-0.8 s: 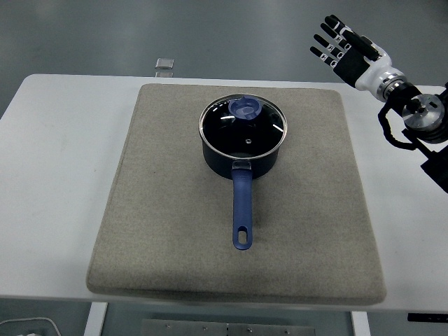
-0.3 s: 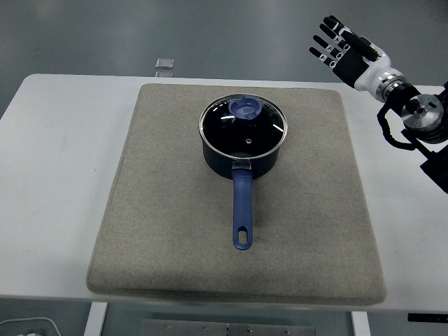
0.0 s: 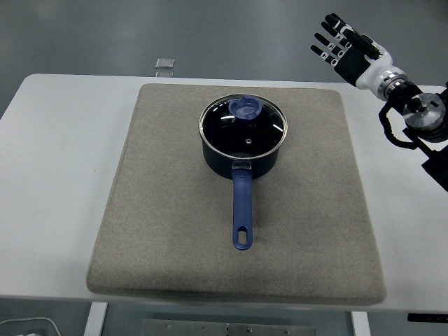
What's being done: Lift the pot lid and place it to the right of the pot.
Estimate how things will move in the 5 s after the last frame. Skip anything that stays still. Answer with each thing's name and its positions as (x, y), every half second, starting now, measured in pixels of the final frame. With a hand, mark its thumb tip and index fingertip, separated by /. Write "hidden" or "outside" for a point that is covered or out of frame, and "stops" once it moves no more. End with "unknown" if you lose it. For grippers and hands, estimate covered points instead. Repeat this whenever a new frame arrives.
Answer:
glass pot lid with blue knob: (243, 125) (243, 125) (243, 125) (243, 125) (243, 125) (243, 125) (243, 125) (243, 125) (243, 125) (244, 122) (253, 109)
black and white robot hand: (327, 17)/(333, 14) (320, 23)/(327, 16) (313, 28)/(321, 14) (291, 38)/(298, 15) (271, 65)/(270, 29) (262, 97)/(248, 56) (259, 115)/(233, 77) (256, 124)/(224, 90) (254, 123)/(226, 96) (254, 119)/(228, 96) (263, 106)/(238, 83)

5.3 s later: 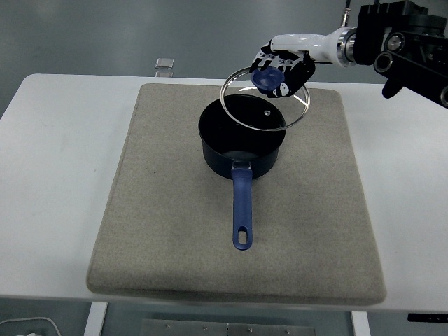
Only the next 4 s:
glass pot lid with blue knob: (265, 98) (307, 88) (316, 96) (312, 110) (309, 116) (312, 123) stops
black and white robot hand: (273, 94)/(251, 71) (314, 84)/(298, 60) (323, 92)/(310, 69) (316, 108)/(306, 85) (316, 115)/(306, 92) (306, 94)/(301, 65) (300, 63)/(301, 36) (313, 40)/(317, 23) (321, 34)/(326, 21)

